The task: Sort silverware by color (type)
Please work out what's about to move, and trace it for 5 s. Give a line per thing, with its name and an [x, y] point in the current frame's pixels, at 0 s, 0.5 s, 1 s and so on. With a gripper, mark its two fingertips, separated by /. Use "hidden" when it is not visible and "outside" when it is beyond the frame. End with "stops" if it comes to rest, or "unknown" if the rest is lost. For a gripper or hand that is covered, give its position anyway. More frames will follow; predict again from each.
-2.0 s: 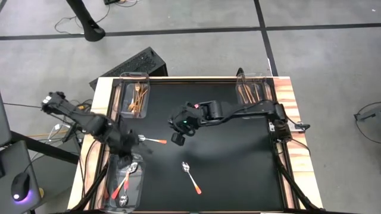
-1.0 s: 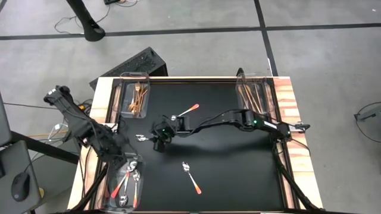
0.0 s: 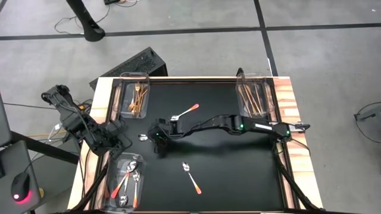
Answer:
orange-handled spoon: [153, 139] [166, 126] [166, 119] [157, 134] [149, 149] [144, 160] [139, 171] [135, 180] stops
robot's left gripper: [122, 144]/[125, 148] [132, 128]/[136, 131] [140, 118]/[144, 122] [143, 117]/[146, 121] [146, 133]/[146, 133] [120, 157]/[120, 157] [121, 169]/[121, 170] [126, 156]/[126, 162] [139, 136]/[142, 141] [149, 113]/[153, 118] [150, 107]/[154, 111]
robot's right gripper: [154, 139]/[154, 137] [161, 128]/[161, 128] [158, 117]/[158, 117] [156, 122]/[157, 122] [154, 124]/[155, 121] [155, 125]/[157, 119] [156, 124]/[159, 118] [170, 123]/[172, 117] [175, 112]/[175, 107] [179, 116]/[178, 111] [180, 116]/[179, 112]

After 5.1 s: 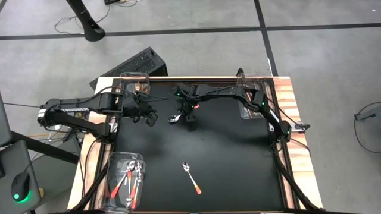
orange-handled spoon: [185, 112] [186, 114] [186, 115] [186, 113] [185, 119] [185, 124] [185, 123] [177, 127] [145, 140] [132, 154] [126, 167]
orange-handled spoon: [123, 179] [123, 179] [123, 179] [123, 179] [123, 179] [123, 179] [123, 179] [123, 179] [123, 179] [118, 185] [118, 185]
robot's left gripper: [152, 107]/[156, 111] [154, 106]/[158, 109] [154, 107]/[158, 111] [147, 110]/[150, 113] [163, 118]/[162, 122] [171, 112]/[172, 118] [176, 112]/[177, 114] [173, 116]/[173, 117] [147, 128]/[147, 128] [133, 140]/[133, 140] [126, 155]/[126, 155]
robot's right gripper: [180, 115]/[180, 112] [183, 116]/[182, 113] [189, 125]/[189, 125] [183, 109]/[184, 108] [182, 121]/[183, 121] [184, 120]/[184, 120] [184, 121]/[184, 120] [179, 128]/[182, 125] [171, 131]/[174, 127] [180, 134]/[183, 131] [181, 135]/[185, 132]

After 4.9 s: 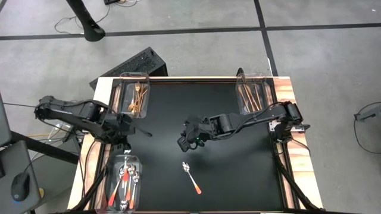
orange-handled spoon: [126, 162] [123, 184] stops
orange-handled spoon: [191, 177] [191, 177] [191, 177] [191, 177] [192, 177] [192, 178] [192, 174] [183, 159] [177, 146] [175, 138] [174, 134]
robot's left gripper: [129, 150]/[129, 150] [122, 172]/[122, 175] [122, 170]/[123, 174] [131, 161]/[131, 165] [138, 153]/[139, 157] [138, 149]/[139, 154] [138, 147]/[139, 151] [143, 140]/[144, 145] [156, 129]/[158, 136] [166, 126]/[170, 132] [169, 125]/[170, 126]
robot's right gripper: [180, 134]/[183, 132] [187, 151]/[191, 149] [187, 178]/[190, 175] [189, 176]/[195, 171] [188, 174]/[193, 171] [187, 180]/[192, 176] [196, 174]/[196, 173] [182, 158]/[182, 158] [177, 142]/[177, 142] [177, 134]/[177, 134] [174, 127]/[174, 127]

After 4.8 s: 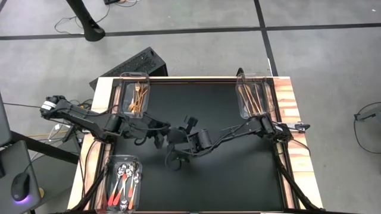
orange-handled spoon: [174, 136] [174, 132] [151, 136] [129, 168] [128, 181] stops
robot's left gripper: [169, 125]/[172, 130] [170, 124]/[170, 124] [157, 125]/[157, 125] [127, 159]/[127, 159] [119, 181]/[119, 181] [118, 180]/[119, 183] [142, 149]/[142, 152] [160, 118]/[161, 123] [173, 100]/[174, 105] [177, 86]/[178, 90] [185, 90]/[185, 91]
robot's right gripper: [175, 130]/[175, 129] [174, 127]/[174, 126] [170, 131]/[173, 127] [173, 127]/[178, 122] [176, 130]/[180, 124] [176, 131]/[180, 126] [179, 123]/[183, 116] [199, 114]/[201, 107] [210, 117]/[210, 111] [222, 98]/[223, 95] [235, 98]/[235, 97]

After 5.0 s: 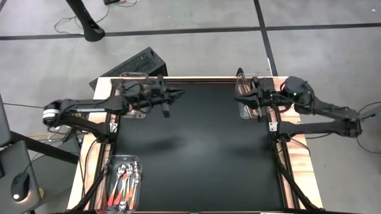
robot's left gripper: [185, 90]/[185, 91] [159, 92]/[159, 92] [145, 103]/[145, 103] [139, 110]/[139, 110] [141, 113]/[141, 113] [146, 116]/[146, 116] [148, 122]/[148, 122] [149, 127]/[149, 127] stops
robot's right gripper: [235, 98]/[235, 97] [236, 107]/[236, 107] [249, 115]/[249, 115] [246, 120]/[246, 119] [245, 122]/[245, 122] [244, 124]/[244, 123] [241, 126]/[241, 125] [241, 126]/[241, 125] [239, 128]/[239, 127] stops

